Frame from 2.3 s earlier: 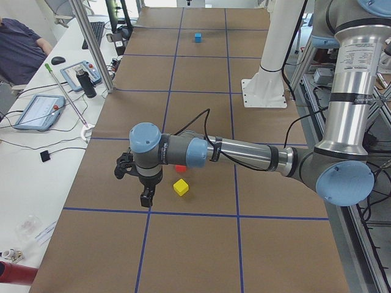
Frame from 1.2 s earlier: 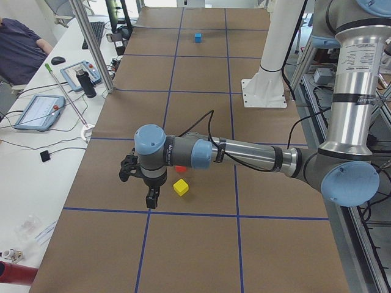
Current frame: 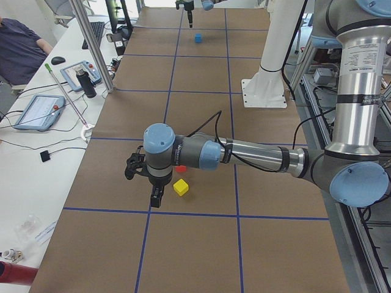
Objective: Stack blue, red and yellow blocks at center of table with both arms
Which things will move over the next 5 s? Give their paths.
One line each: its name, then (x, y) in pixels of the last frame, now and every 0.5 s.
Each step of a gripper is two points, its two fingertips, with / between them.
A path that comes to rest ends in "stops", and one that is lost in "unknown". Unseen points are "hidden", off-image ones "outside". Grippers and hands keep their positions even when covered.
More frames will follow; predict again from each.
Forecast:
blue block: (198, 38) (198, 38) (198, 38) (198, 38) (198, 38) (198, 38) (189, 42) (179, 47) (172, 58) (170, 73) (174, 81)
robot's left gripper: (158, 205)/(164, 183) (157, 204)/(164, 182) (157, 203)/(163, 182) (157, 201)/(163, 180) (157, 200)/(164, 179) (158, 197)/(164, 176) stops
robot's right gripper: (191, 28)/(190, 23) (195, 33)/(195, 28) (197, 37)/(196, 32) (198, 39)/(197, 34) (198, 40)/(197, 35) (198, 40)/(197, 37) (194, 38)/(194, 35) (180, 42)/(180, 39) (170, 61)/(170, 57) (170, 79)/(170, 75) (176, 86)/(176, 81)

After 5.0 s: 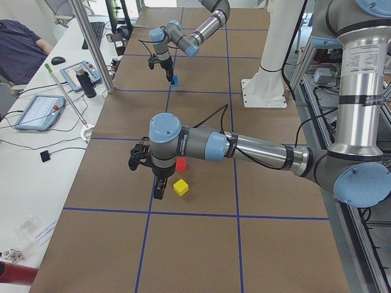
blue block: (174, 81) (177, 84) (179, 87) stops
robot's left gripper: (160, 196)/(166, 175) (159, 195)/(166, 174) (159, 194)/(166, 173) (159, 194)/(166, 173) (160, 191)/(166, 170) (162, 182)/(166, 162) (171, 165)/(172, 148) (174, 163)/(175, 148) (175, 165)/(176, 150) (176, 166)/(177, 152) (179, 168)/(180, 154)
robot's right gripper: (176, 86)/(176, 81) (179, 89)/(179, 84) (179, 90)/(180, 85) (180, 91)/(180, 86) (178, 90)/(180, 82) (169, 75)/(171, 68) (164, 57)/(167, 51) (165, 52)/(167, 46) stops

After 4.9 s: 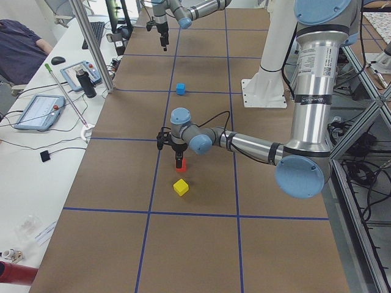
red block: (180, 165) (180, 165) (180, 165) (178, 157) (173, 132) (174, 111) (174, 90) (176, 81) stops
robot's left gripper: (178, 168)/(179, 154) (180, 170)/(181, 156) (180, 170)/(181, 159) (180, 165)/(181, 156) (172, 134)/(173, 127) (175, 107)/(176, 101) (174, 91)/(176, 86) (176, 83)/(177, 77) (176, 84)/(178, 79) stops

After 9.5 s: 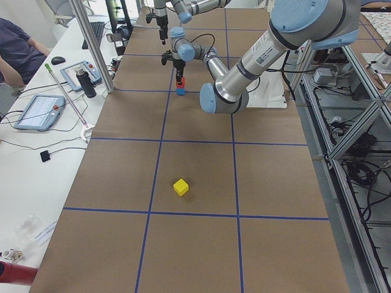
robot's left gripper: (180, 86)/(181, 81) (180, 86)/(181, 81) (179, 86)/(181, 78) (174, 81)/(176, 72) (170, 90)/(172, 80) (168, 121)/(169, 110) (161, 144)/(168, 132) (165, 163)/(176, 152) (171, 179)/(183, 167) (172, 187)/(183, 174) (172, 192)/(182, 178)

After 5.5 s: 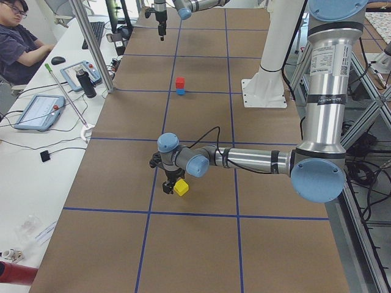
yellow block: (181, 187) (181, 187) (181, 187) (181, 187) (180, 179) (179, 171) (177, 154) (171, 118) (169, 88) (172, 73) (171, 70)
robot's left gripper: (172, 193)/(182, 179) (172, 194)/(183, 180) (174, 192)/(185, 178) (176, 194)/(186, 179) (177, 193)/(185, 181) (180, 184)/(186, 176) (171, 159)/(175, 150) (163, 121)/(167, 113) (170, 90)/(172, 83) (171, 74)/(173, 68) (172, 74)/(173, 68)

